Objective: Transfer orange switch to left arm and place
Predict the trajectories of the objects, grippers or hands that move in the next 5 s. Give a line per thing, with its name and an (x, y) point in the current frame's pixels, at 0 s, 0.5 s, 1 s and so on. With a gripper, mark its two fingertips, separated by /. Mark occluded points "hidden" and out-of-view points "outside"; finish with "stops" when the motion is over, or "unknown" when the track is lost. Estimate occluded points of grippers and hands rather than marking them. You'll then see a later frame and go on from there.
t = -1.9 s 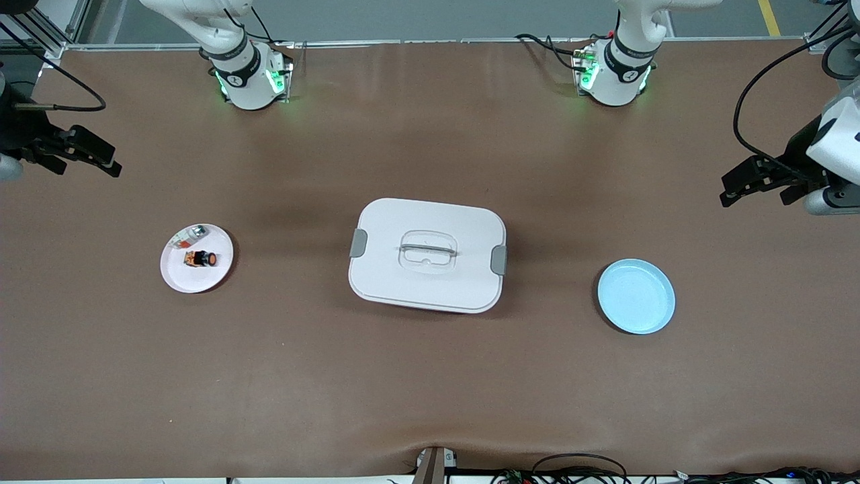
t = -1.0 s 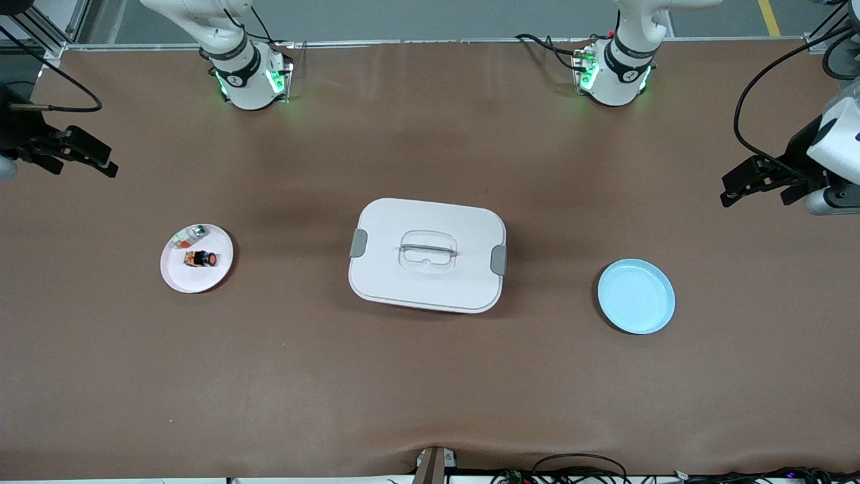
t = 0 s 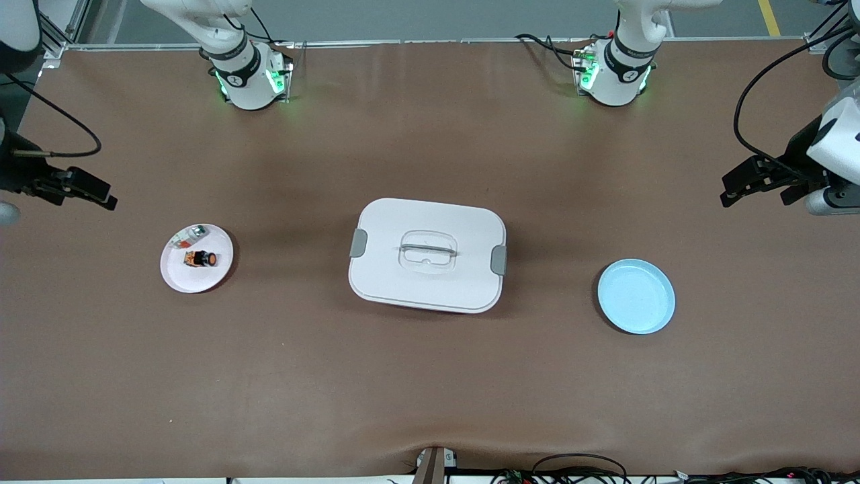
orange and black switch: (200, 258) (200, 258) (200, 258) (200, 258) (200, 258) (200, 258) (200, 258) (200, 258) (201, 257) (206, 250) (211, 243)
robot's right gripper: (65, 200)/(113, 204) (84, 212)/(129, 216) (83, 209)/(126, 216) (111, 231)/(149, 239) (156, 250)/(190, 257) (154, 266)/(189, 269) (170, 266)/(203, 269) (181, 262)/(213, 263) (183, 261)/(215, 263) (182, 259)/(213, 259) (196, 250)/(218, 252)

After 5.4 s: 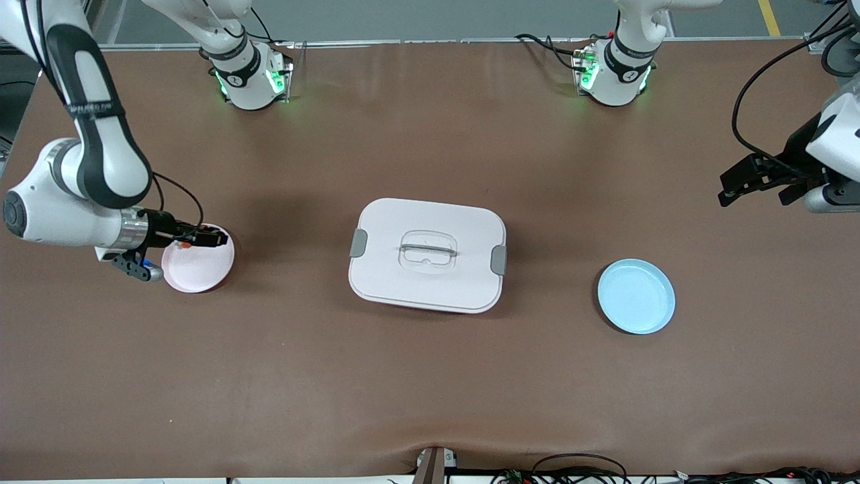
orange and black switch: (215, 238) (269, 207) (324, 178) (361, 176) (404, 199) (438, 215) (455, 224) (465, 234) (471, 243) (472, 246) (474, 250)
robot's left gripper: (722, 202)/(778, 201) (690, 188)/(735, 195) (636, 175)/(669, 191) (535, 180)/(571, 200) (479, 186)/(512, 205) (438, 198)/(472, 215) (454, 210)/(487, 226) (447, 218)/(479, 231) (452, 221)/(484, 237) (460, 228)/(482, 241) (464, 233)/(476, 240)
robot's right gripper: (206, 230)/(226, 238) (278, 202)/(294, 222) (326, 170)/(336, 197) (366, 156)/(368, 190) (418, 188)/(413, 227) (450, 190)/(445, 228) (467, 208)/(461, 245) (475, 214)/(468, 252) (482, 224)/(476, 261) (484, 232)/(478, 269) (484, 234)/(478, 271)

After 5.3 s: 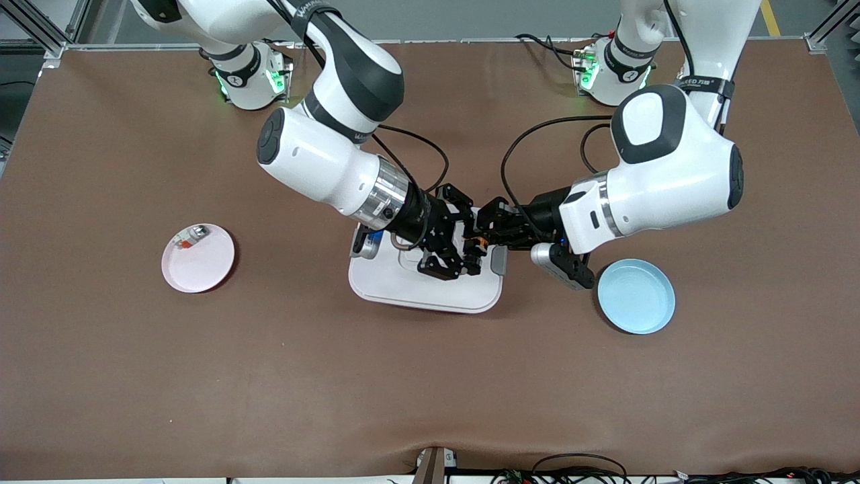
orange and black switch: (474, 251) (474, 254) (525, 243) (617, 222) (693, 198) (727, 205) (733, 217) (713, 238) (693, 259) (675, 272) (658, 281)
robot's left gripper: (464, 233)/(476, 240) (465, 232)/(476, 240) (512, 222)/(523, 231) (611, 199)/(624, 208) (678, 177)/(696, 183) (701, 193)/(719, 188) (707, 211)/(717, 197) (707, 248)/(710, 232) (683, 269)/(684, 255) (665, 281)/(665, 267) (644, 289)/(644, 276)
robot's right gripper: (485, 234)/(478, 271) (485, 225)/(475, 274) (456, 219)/(456, 266) (346, 178)/(376, 213) (281, 146)/(325, 166) (230, 158)/(275, 174) (168, 147)/(218, 154) (86, 123)/(137, 129) (88, 141)/(137, 146) (100, 168)/(149, 172) (100, 173)/(149, 175)

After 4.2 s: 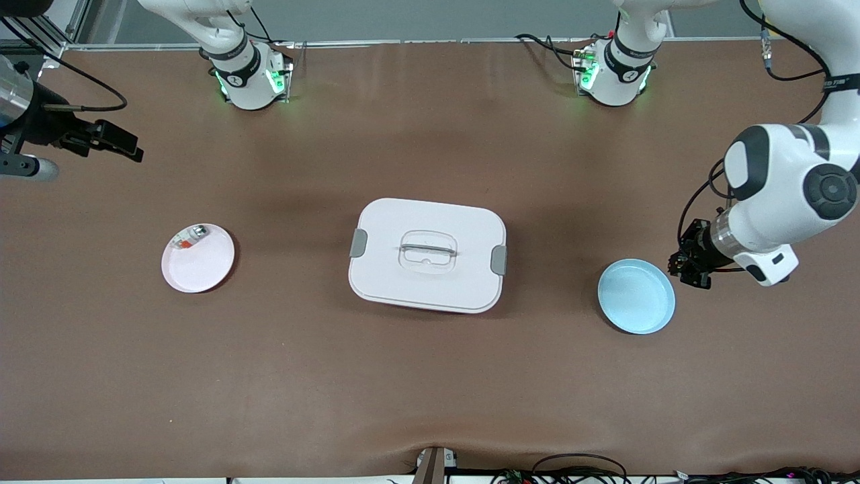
orange and black switch: (685, 266) (669, 275) (652, 284) (639, 291) stops
robot's left gripper: (675, 274)/(675, 259) (656, 284)/(656, 270) (639, 294)/(639, 282) (631, 298)/(631, 286) (629, 297)/(629, 285) (629, 297)/(629, 285) (633, 309)/(633, 281) (646, 307)/(653, 271) (638, 299)/(667, 277) (629, 291)/(666, 286) (644, 294)/(683, 290)
robot's right gripper: (91, 152)/(140, 156) (104, 173)/(152, 177) (95, 170)/(146, 172) (97, 172)/(149, 172) (100, 173)/(153, 171) (103, 173)/(155, 173) (108, 178)/(160, 176) (111, 177)/(163, 175) (115, 174)/(166, 172) (118, 164)/(169, 162) (119, 165)/(169, 163)

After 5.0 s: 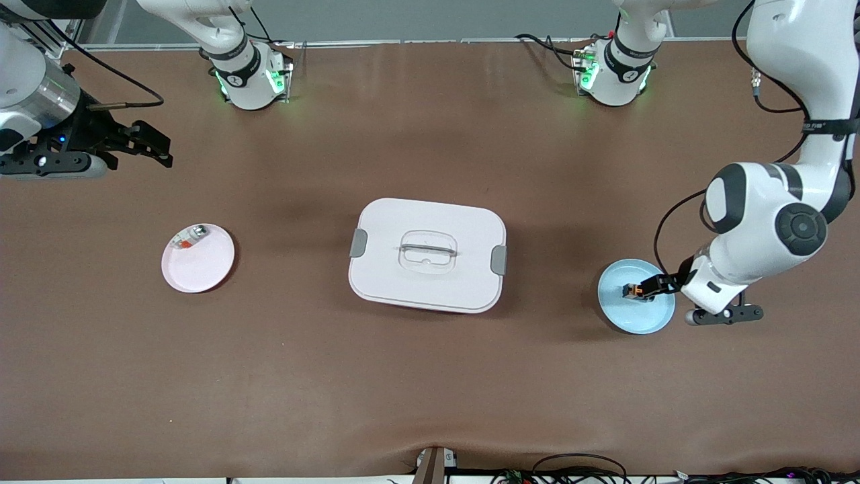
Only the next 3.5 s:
robot's left gripper: (647, 294)/(686, 290) (676, 277)/(719, 273) (700, 256)/(748, 253) (721, 231)/(774, 228) (742, 204)/(798, 200) (734, 193)/(789, 190) stops

